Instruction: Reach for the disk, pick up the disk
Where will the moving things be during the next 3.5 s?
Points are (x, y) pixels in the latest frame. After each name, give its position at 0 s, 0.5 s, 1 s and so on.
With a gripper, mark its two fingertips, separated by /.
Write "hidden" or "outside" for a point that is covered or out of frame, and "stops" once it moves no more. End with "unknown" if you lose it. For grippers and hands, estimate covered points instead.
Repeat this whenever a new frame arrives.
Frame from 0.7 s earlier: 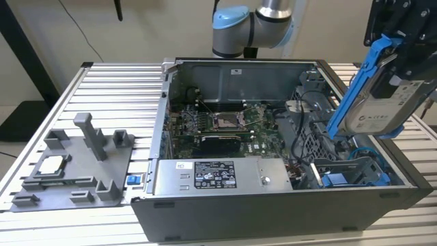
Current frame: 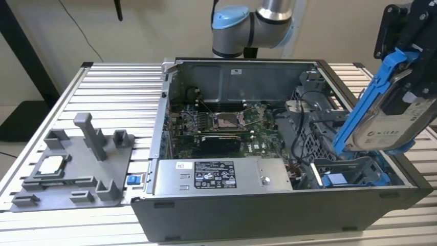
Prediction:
hard disk in blue caddy: (398, 107) (400, 114) (400, 119) (399, 121) (399, 121) (396, 121) (393, 122) (390, 123)
black robot gripper: (393, 111)/(386, 103) (395, 119)/(388, 110) (395, 124)/(389, 115) (394, 126)/(387, 117) (394, 126)/(387, 117) (391, 126)/(384, 117) (388, 127)/(382, 118) (385, 128)/(379, 119)

